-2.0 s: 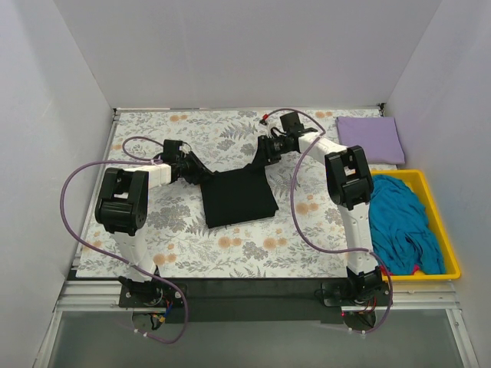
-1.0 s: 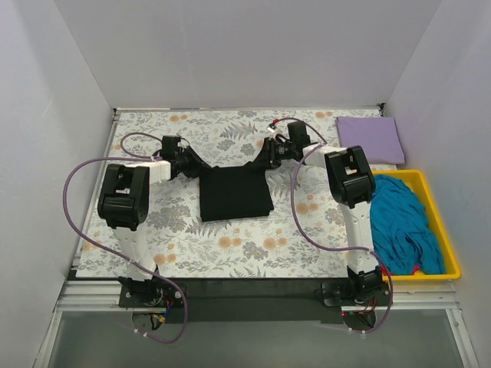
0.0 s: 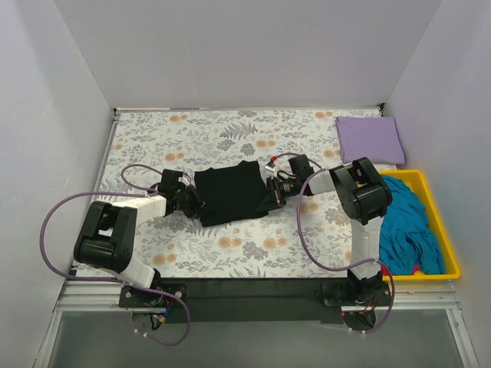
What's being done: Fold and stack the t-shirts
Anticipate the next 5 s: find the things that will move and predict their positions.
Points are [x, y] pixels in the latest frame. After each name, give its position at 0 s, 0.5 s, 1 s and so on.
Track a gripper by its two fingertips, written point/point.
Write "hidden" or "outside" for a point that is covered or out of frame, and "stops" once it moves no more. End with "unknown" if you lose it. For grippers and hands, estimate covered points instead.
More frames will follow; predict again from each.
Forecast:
black t-shirt: [232, 194] [232, 194] [232, 194] [232, 194] [232, 194] [232, 194] [232, 194] [232, 194] [232, 196] [232, 199] [245, 199]
robot's left gripper: [213, 212]/[214, 211] [197, 201]/[207, 193] [189, 205]/[200, 198] [188, 206]/[200, 199] [202, 202]/[216, 198] [247, 198]/[262, 206] [257, 208]/[268, 218] [259, 214]/[260, 215] [260, 213]/[261, 214] [263, 215]/[264, 216] [266, 200]/[283, 211]
robot's right gripper: [256, 210]/[257, 210] [238, 202]/[239, 201] [220, 223]/[221, 223] [223, 198]/[224, 198] [236, 187]/[239, 187] [293, 184]/[311, 186] [296, 192]/[314, 194] [282, 195]/[297, 199] [253, 196]/[265, 201] [247, 203]/[247, 203] [260, 201]/[260, 201]

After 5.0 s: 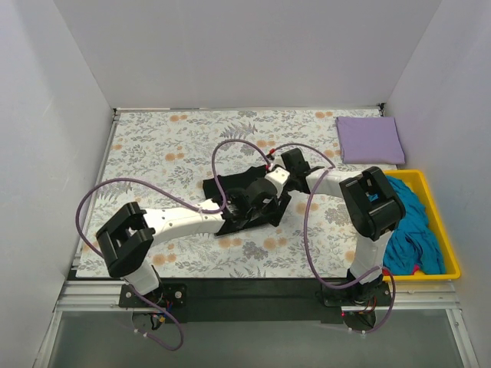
black t-shirt: [245, 199] [269, 176] [312, 146] [329, 141] [344, 137] [350, 135] [357, 136] [364, 138] [372, 139] stops
robot's left gripper: [266, 202]/[282, 212] [206, 175]/[234, 173] [170, 186]/[197, 177] [169, 192]/[195, 184] [168, 194]/[195, 187] [168, 194]/[195, 187] [169, 195]/[195, 188] [170, 198]/[195, 192] [170, 199]/[196, 193] [171, 195]/[197, 189] [169, 181]/[196, 171]
robot's right gripper: [259, 202]/[259, 202] [286, 173]/[286, 173] [331, 137]/[331, 137] [355, 130]/[355, 130] [366, 125]/[366, 125] [369, 123]/[369, 123] [380, 125]/[380, 125] [384, 133]/[384, 133] [386, 141]/[399, 139] [395, 123]/[421, 126] [391, 134]/[422, 143]

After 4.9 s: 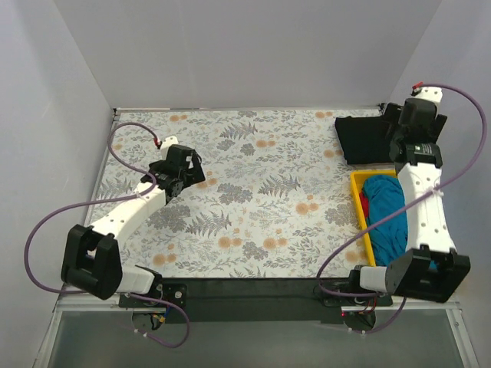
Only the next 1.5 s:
robot's left gripper: [170, 183]/[197, 174] [148, 174]/[174, 158] [137, 194]/[161, 179] [139, 189]/[164, 177]
robot's right gripper: [391, 130]/[422, 138] [375, 159]/[408, 167] [367, 188]/[399, 192] [360, 189]/[391, 192]

